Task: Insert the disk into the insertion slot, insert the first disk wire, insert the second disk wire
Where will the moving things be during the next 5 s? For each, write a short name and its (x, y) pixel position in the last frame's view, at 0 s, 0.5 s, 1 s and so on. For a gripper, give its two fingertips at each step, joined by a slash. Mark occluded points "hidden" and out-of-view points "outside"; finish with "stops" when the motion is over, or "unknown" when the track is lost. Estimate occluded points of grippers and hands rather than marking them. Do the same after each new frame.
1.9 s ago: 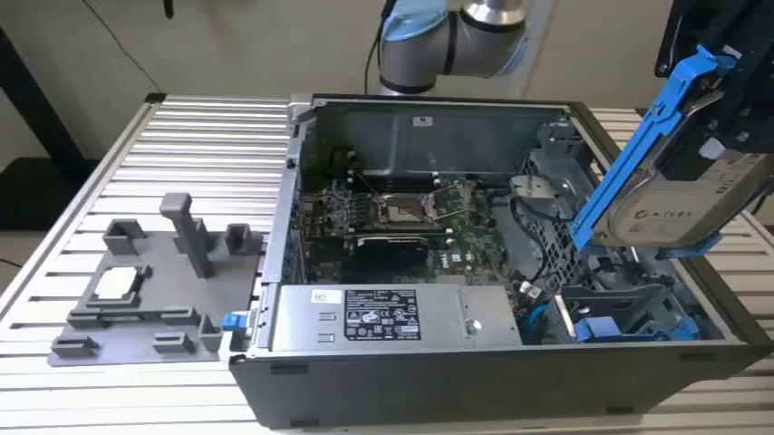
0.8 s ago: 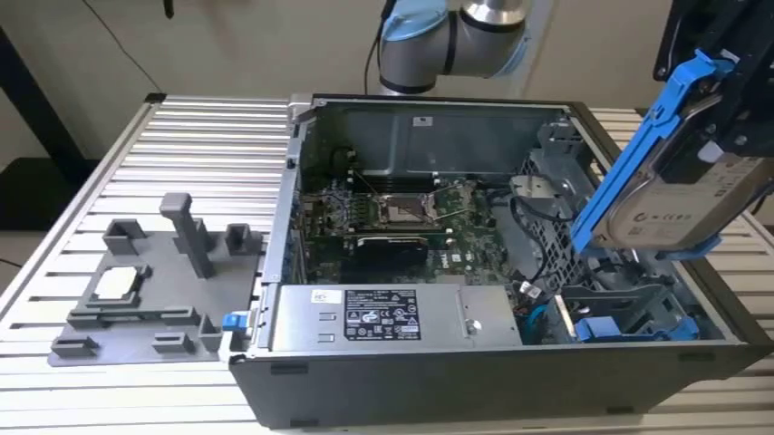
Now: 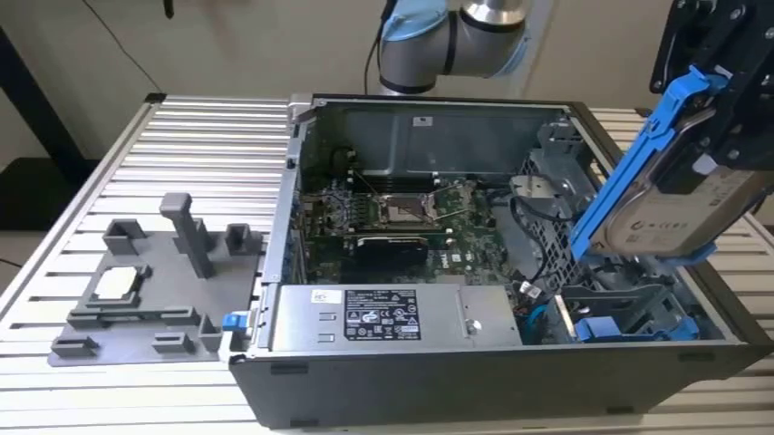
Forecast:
hard disk in blue caddy: (689, 178) (691, 186) (694, 194) (692, 203) (688, 211) (685, 220) (682, 228) (677, 236) (671, 244) (666, 251) (660, 259)
gripper: (653, 168)/(671, 190) (655, 176)/(674, 198) (659, 183)/(677, 205) (660, 191)/(679, 214) (660, 201)/(678, 223) (657, 210)/(675, 232) (653, 218)/(670, 240) (647, 225)/(664, 248) (642, 233)/(658, 255) (638, 240)/(653, 262) (633, 247)/(648, 269)

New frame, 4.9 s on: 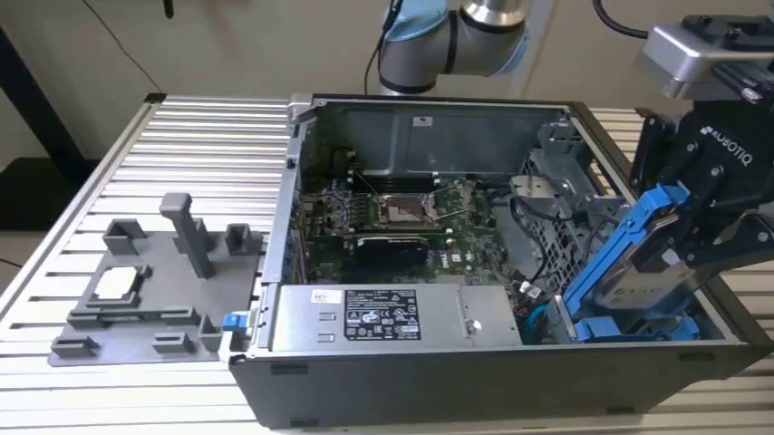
hard disk in blue caddy: (662, 257) (656, 264) (651, 271) (647, 277) (645, 279) (644, 280) (644, 284) (643, 287) (641, 284) (640, 280) (637, 278)
gripper: (634, 245)/(649, 268) (630, 252)/(644, 274) (625, 259)/(639, 281) (620, 265)/(634, 287) (618, 268)/(631, 290) (618, 268)/(631, 290) (615, 262)/(636, 296) (612, 255)/(641, 301) (611, 255)/(638, 298) (613, 263)/(628, 286) (612, 261)/(624, 281)

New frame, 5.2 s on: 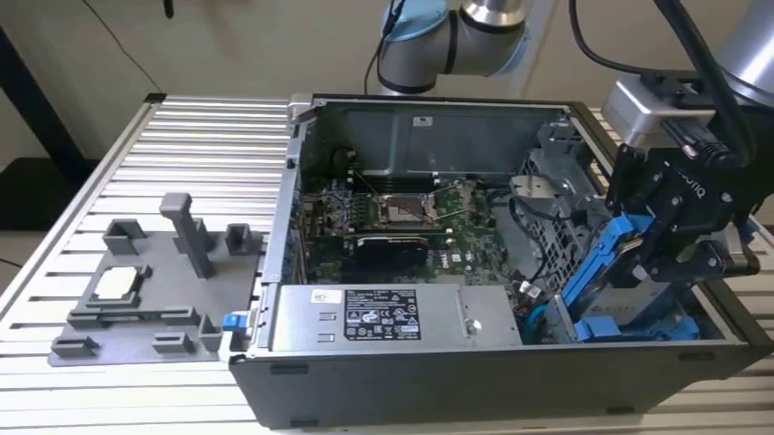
hard disk in blue caddy: (636, 278) (623, 299) (616, 312) stops
gripper: (611, 261)/(623, 281) (610, 260)/(623, 282) (609, 255)/(625, 283) (611, 251)/(628, 279) (616, 249)/(633, 277) (621, 248)/(639, 276) (634, 247)/(653, 275) (648, 247)/(668, 274) (657, 246)/(679, 273) (664, 246)/(687, 273) (666, 245)/(690, 272)

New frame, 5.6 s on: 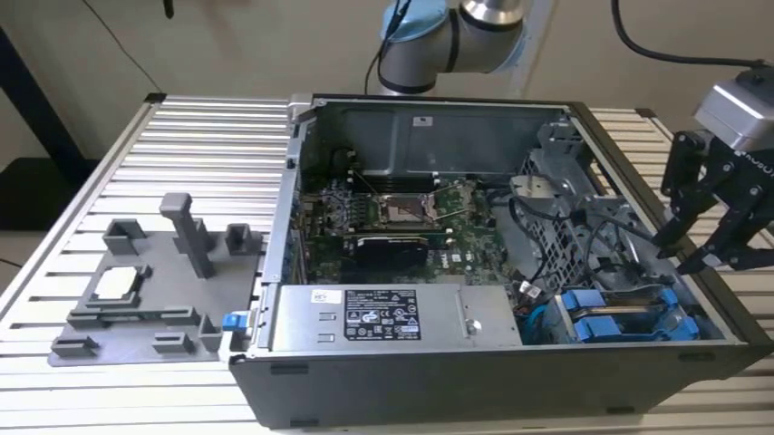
black disk cable: (624, 227) (624, 227) (624, 227) (624, 227) (624, 227) (624, 227) (624, 227) (623, 228) (616, 230) (607, 233) (604, 235)
gripper: (665, 241)/(688, 267) (663, 237)/(685, 262) (661, 233)/(683, 257) (661, 233)/(683, 257) (660, 233)/(682, 258) (664, 234)/(687, 258) (664, 234)/(686, 258) (669, 241)/(678, 251) (659, 243)/(666, 250) (646, 244)/(653, 252) (639, 247)/(646, 255)

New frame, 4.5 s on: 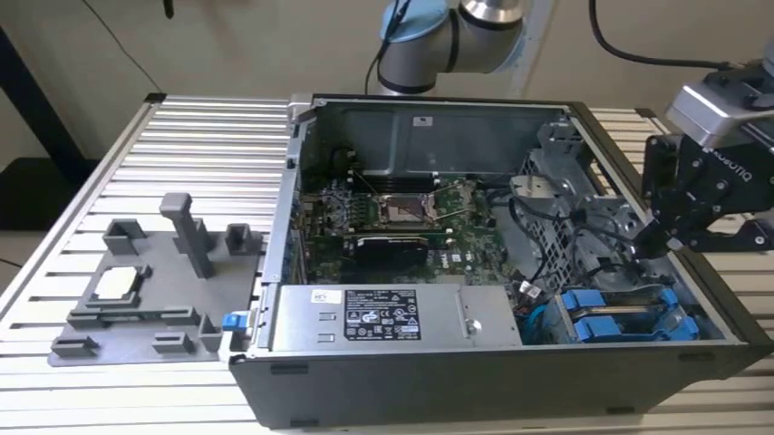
gripper: (646, 244)/(653, 252) (639, 247)/(646, 255) (639, 247)/(646, 255) (639, 249)/(646, 256) (641, 253)/(648, 260) (645, 260)/(652, 268) (648, 268)/(655, 276) (648, 273)/(654, 281) (647, 277)/(653, 285) stops

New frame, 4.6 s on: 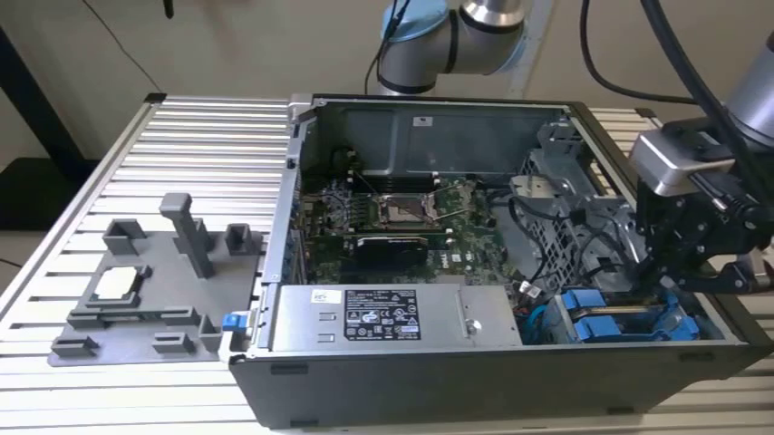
gripper: (645, 280)/(652, 288) (645, 281)/(651, 289) (645, 282)/(651, 290) (646, 282)/(652, 290) (646, 283)/(651, 291) (645, 285)/(650, 293) (642, 283)/(651, 297) (643, 277)/(655, 298) (654, 264)/(668, 285) (667, 250)/(682, 271) (676, 240)/(692, 261)

